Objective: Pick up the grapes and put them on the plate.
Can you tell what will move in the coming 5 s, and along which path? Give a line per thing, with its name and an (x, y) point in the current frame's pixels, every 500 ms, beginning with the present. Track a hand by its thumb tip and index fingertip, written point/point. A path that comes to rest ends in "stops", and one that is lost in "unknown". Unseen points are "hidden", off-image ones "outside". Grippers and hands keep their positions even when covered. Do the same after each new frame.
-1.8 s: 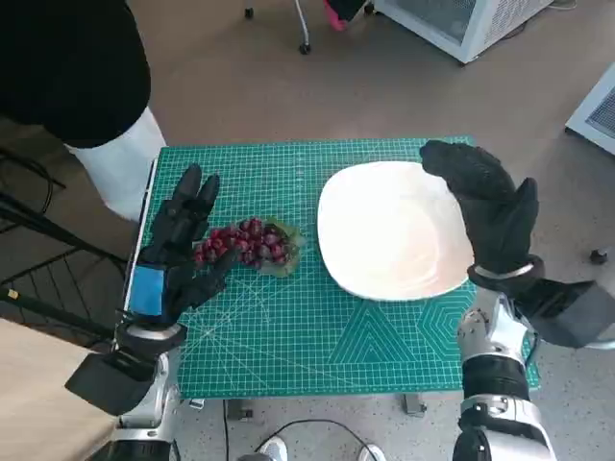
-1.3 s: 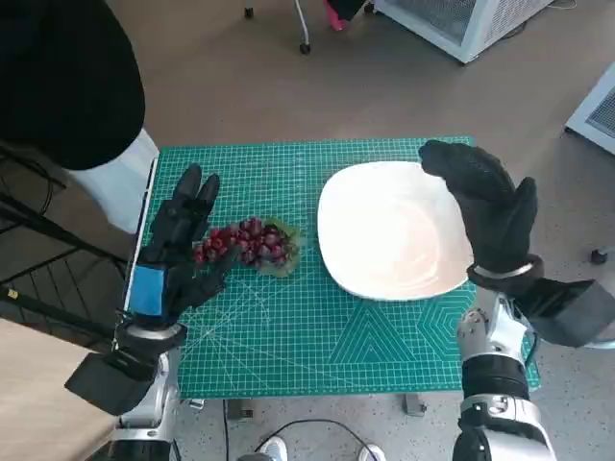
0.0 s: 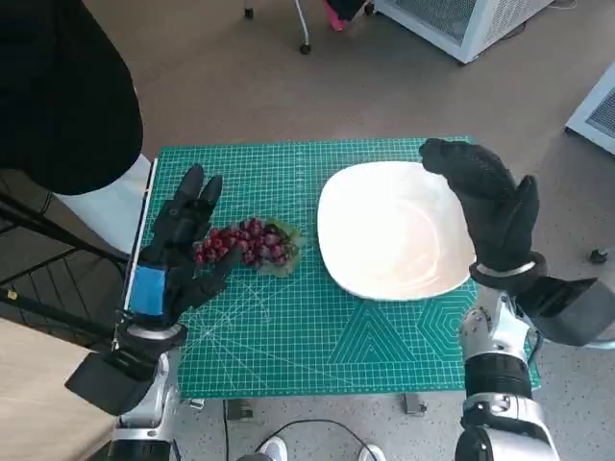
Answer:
left black-gloved robot hand: (238, 249)/(218, 178) (240, 250)/(224, 169) (246, 258)/(244, 172) (253, 261)/(259, 178) (255, 259)/(265, 179) (253, 259)/(268, 181) (252, 259)/(266, 194) (250, 256)/(266, 204) (249, 252)/(265, 211) (249, 249)/(264, 215) (249, 247)/(264, 214)

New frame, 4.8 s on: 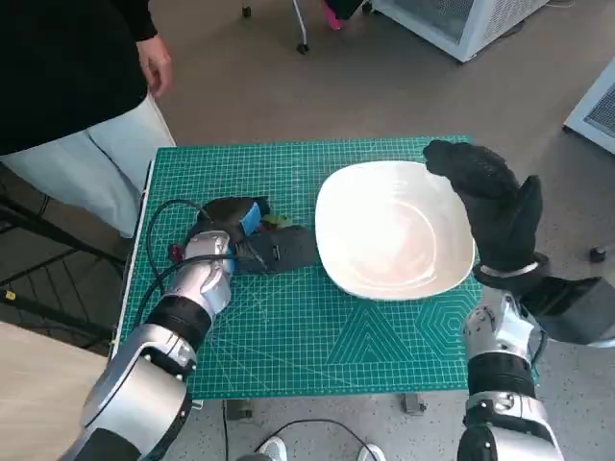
bunch of red grapes: (240, 240) (241, 237) (235, 219) (226, 206) (231, 206) (291, 210) (362, 214) (396, 212) (396, 214) (396, 221) (404, 230)
left black-gloved robot hand: (249, 249)/(264, 215) (249, 245)/(264, 211) (244, 224)/(260, 187) (237, 210)/(255, 169) (243, 211)/(261, 170) (303, 214)/(318, 172) (376, 218)/(392, 178) (411, 214)/(430, 172) (411, 216)/(430, 174) (405, 222)/(423, 174) (406, 232)/(427, 165)
right black-gloved robot hand: (533, 178)/(429, 148) (533, 178)/(429, 148) (533, 177)/(428, 147) (533, 176)/(427, 147) (533, 172)/(427, 143) (544, 173)/(435, 142) (577, 179)/(461, 140) (591, 186)/(472, 140) (591, 187)/(471, 142) (585, 185)/(467, 142) (583, 183)/(464, 142)

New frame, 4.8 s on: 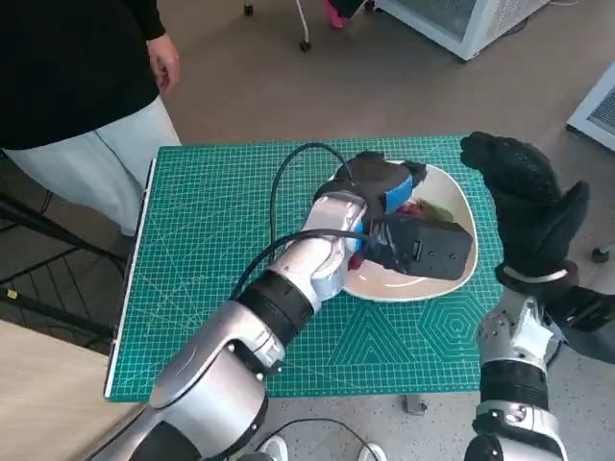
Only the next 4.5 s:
left black-gloved robot hand: (404, 230)/(423, 172) (408, 234)/(433, 154) (399, 220)/(425, 130) (341, 204)/(340, 113) (291, 209)/(273, 122) (262, 228)/(244, 150) (251, 229)/(235, 153) (248, 234)/(233, 158) (245, 240)/(231, 165) (242, 244)/(229, 170)
right black-gloved robot hand: (583, 183)/(465, 142) (581, 183)/(463, 142) (578, 183)/(461, 142) (561, 179)/(448, 140) (549, 177)/(439, 139) (543, 177)/(434, 140) (539, 177)/(431, 143) stops

